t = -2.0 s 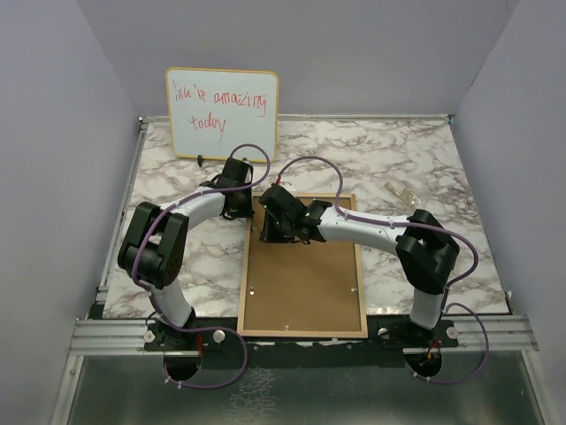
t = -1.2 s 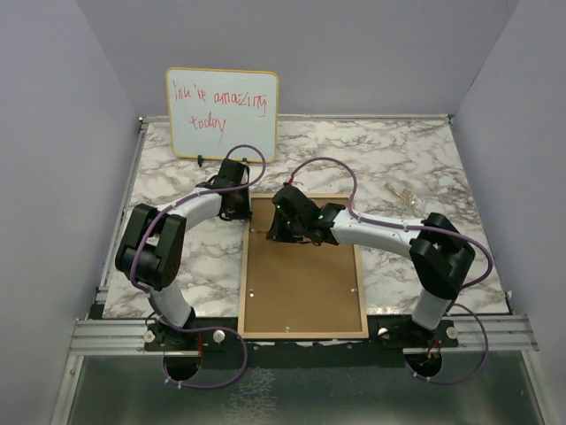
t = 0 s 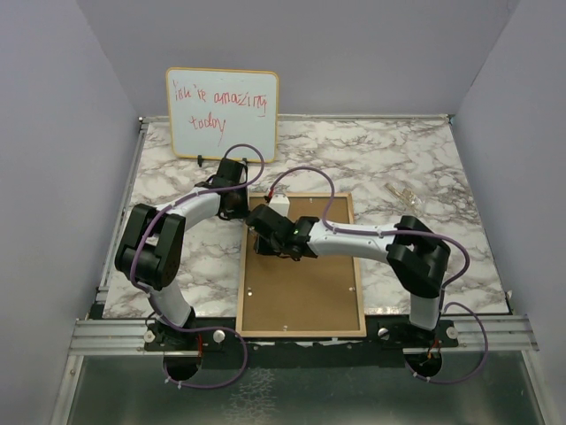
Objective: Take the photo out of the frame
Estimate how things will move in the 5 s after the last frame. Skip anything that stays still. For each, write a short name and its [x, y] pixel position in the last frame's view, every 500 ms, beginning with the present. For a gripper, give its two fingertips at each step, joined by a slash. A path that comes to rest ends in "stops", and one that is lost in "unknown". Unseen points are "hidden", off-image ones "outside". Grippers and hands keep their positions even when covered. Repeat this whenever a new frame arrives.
red and blue screwdriver: [265, 243] [264, 242] [281, 233] [297, 225] [313, 217] [329, 209] [333, 209] [333, 208] [332, 206] stops
robot's right gripper: [258, 246]/[262, 246] [258, 244]/[262, 244] [260, 238]/[264, 238] [270, 225]/[274, 226] [280, 221]/[284, 221] [320, 214]/[324, 215] [322, 217]/[326, 218] [324, 214]/[327, 215] [319, 212]/[322, 213] stops

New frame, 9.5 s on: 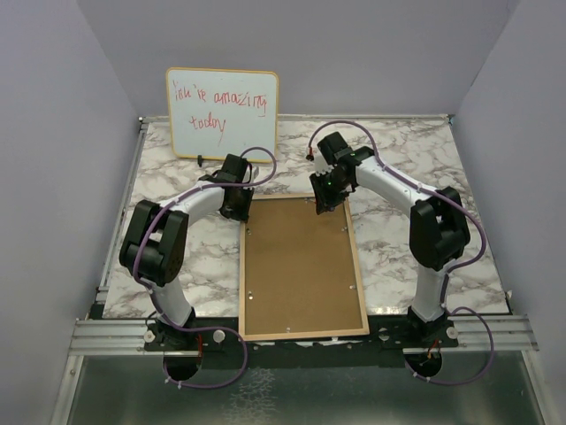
red and blue screwdriver: [328, 204] [328, 202] [327, 201] [321, 204] [314, 206] [330, 204] [336, 205] [341, 205] [345, 206] [349, 206] [354, 209]
robot's left gripper: [244, 220]/[249, 221] [245, 220]/[249, 221] [245, 220]/[249, 221] [249, 219]/[253, 220] [256, 217]/[260, 217] [256, 217]/[260, 218] [256, 216]/[260, 217] [258, 215]/[261, 216] [257, 214]/[261, 215] [254, 217]/[258, 217] [254, 218]/[258, 219]
robot's right gripper: [317, 213]/[321, 212] [317, 211]/[321, 209] [316, 210]/[320, 208] [320, 213]/[324, 211] [308, 214]/[311, 213] [322, 212]/[326, 211] [326, 212]/[331, 212] [333, 213]/[337, 212] [335, 212]/[339, 212] [340, 214]/[344, 214] [345, 214]/[349, 214]

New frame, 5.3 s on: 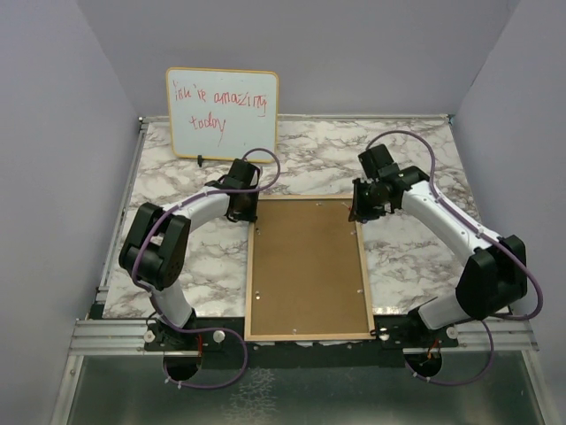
wooden picture frame: [308, 267] [305, 267] [303, 267] [303, 267] [303, 267] [303, 267] [303, 267] [303, 267] [303, 267] [300, 266] [291, 262]
red and blue screwdriver: [362, 214] [365, 226] [368, 231] [365, 232] [363, 235] [360, 240] [360, 244] [358, 246] [356, 240] [358, 252] [357, 291]
robot's left gripper: [250, 219]/[253, 219] [245, 218]/[248, 219] [245, 218]/[248, 219] [245, 218]/[248, 219] [245, 218]/[248, 219] [245, 218]/[248, 219] [245, 218]/[248, 219] [245, 218]/[248, 219] [246, 219]/[250, 219] [245, 218]/[248, 219] [233, 215]/[236, 215]
robot's right gripper: [353, 219]/[357, 219] [358, 236]/[362, 236] [360, 237]/[365, 237] [355, 238]/[359, 239] [355, 240]/[360, 241] [354, 249]/[358, 250] [357, 252]/[361, 252] [357, 252]/[361, 253] [349, 241]/[353, 241] [354, 248]/[358, 248] [353, 300]/[357, 301]

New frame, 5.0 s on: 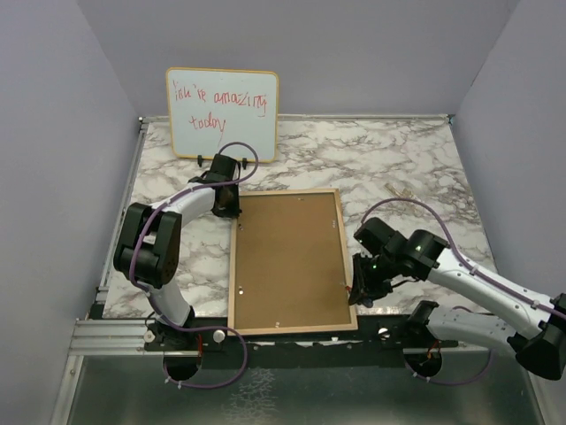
red and blue screwdriver: [356, 295] [358, 306] [356, 305] [354, 300] [351, 287] [347, 278] [361, 302] [358, 305] [357, 307] [355, 305] [348, 297]
robot's right gripper: [352, 303]/[356, 303] [355, 320]/[360, 320] [354, 315]/[358, 315] [351, 308]/[356, 308] [347, 294]/[352, 294] [342, 287]/[346, 287] [357, 312]/[361, 312] [355, 316]/[360, 316] [354, 318]/[358, 318] [352, 316]/[356, 316] [347, 310]/[351, 310]

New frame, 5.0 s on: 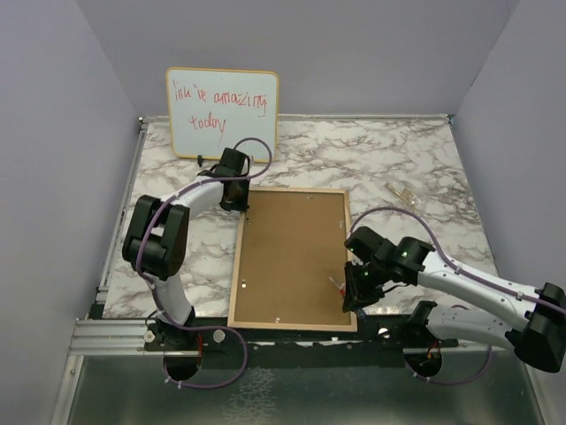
wooden picture frame: [294, 259] [296, 247] stops
red and blue screwdriver: [348, 297] [337, 289] [325, 285] [314, 289] [308, 297] [308, 299] [309, 298] [302, 296] [298, 294] [288, 290] [286, 283]
robot's left gripper: [243, 209]/[246, 209] [249, 188]/[265, 190] [226, 233]/[246, 231] [231, 249]/[247, 247] [241, 247]/[244, 247] [241, 243]/[245, 243] [238, 242]/[249, 242] [243, 241]/[251, 242] stops
robot's right gripper: [346, 309]/[350, 309] [335, 301]/[339, 300] [327, 295]/[330, 294] [313, 302]/[316, 301] [315, 306]/[318, 302] [312, 305]/[313, 301] [320, 305]/[321, 301] [314, 301]/[315, 297] [309, 300]/[309, 296] [299, 296]/[300, 291] [296, 291]/[297, 287]

